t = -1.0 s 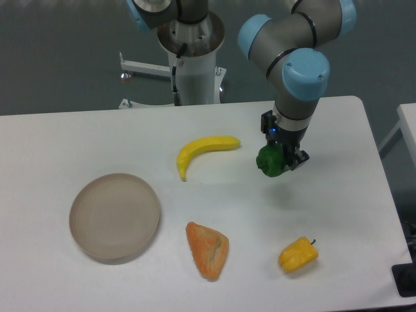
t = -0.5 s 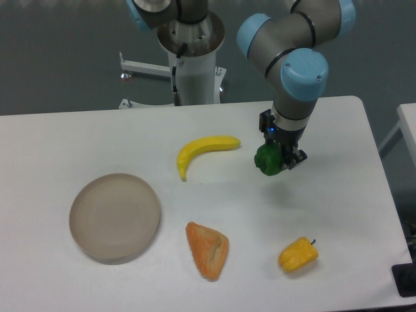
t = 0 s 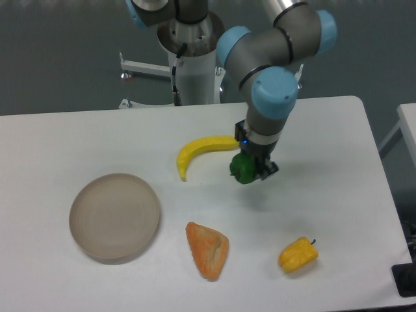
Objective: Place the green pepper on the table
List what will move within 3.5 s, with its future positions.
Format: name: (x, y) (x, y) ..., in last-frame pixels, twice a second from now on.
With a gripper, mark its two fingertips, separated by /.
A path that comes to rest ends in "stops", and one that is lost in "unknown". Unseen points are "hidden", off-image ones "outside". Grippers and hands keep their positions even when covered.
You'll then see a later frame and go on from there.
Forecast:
green bell pepper: (244, 168) (242, 180) (240, 192) (239, 198) stops
gripper: (252, 169)/(248, 164) (235, 185)/(232, 180) (249, 204)/(235, 179) (264, 198)/(245, 170) (294, 180)/(271, 152) (299, 171)/(278, 143) stops

